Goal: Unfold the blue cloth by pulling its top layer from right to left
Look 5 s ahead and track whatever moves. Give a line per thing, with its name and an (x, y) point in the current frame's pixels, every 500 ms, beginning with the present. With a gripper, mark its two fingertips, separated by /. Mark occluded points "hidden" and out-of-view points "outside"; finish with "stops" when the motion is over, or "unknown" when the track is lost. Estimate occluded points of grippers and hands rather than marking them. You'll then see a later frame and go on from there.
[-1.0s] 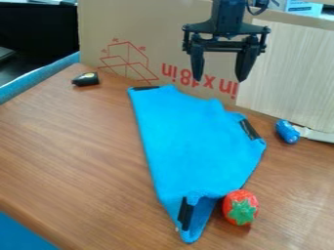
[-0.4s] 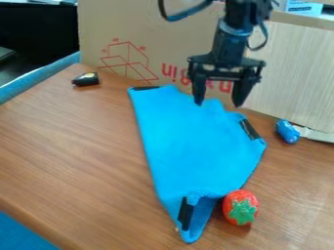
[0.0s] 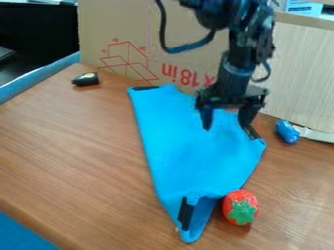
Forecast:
blue cloth: (192, 149) (192, 149) (192, 148) (195, 147) (199, 146) (196, 146) (190, 145) (184, 150) (150, 151) (116, 152) (96, 153)
black robot gripper: (207, 130)/(244, 128) (216, 136)/(252, 134) (226, 136)/(257, 134) (233, 137)/(253, 136) (235, 135)/(245, 134) (226, 125)/(235, 124) (198, 92)/(207, 90) (144, 105)/(154, 104) (94, 112)/(104, 111) (43, 118)/(54, 118) (13, 122)/(23, 123)

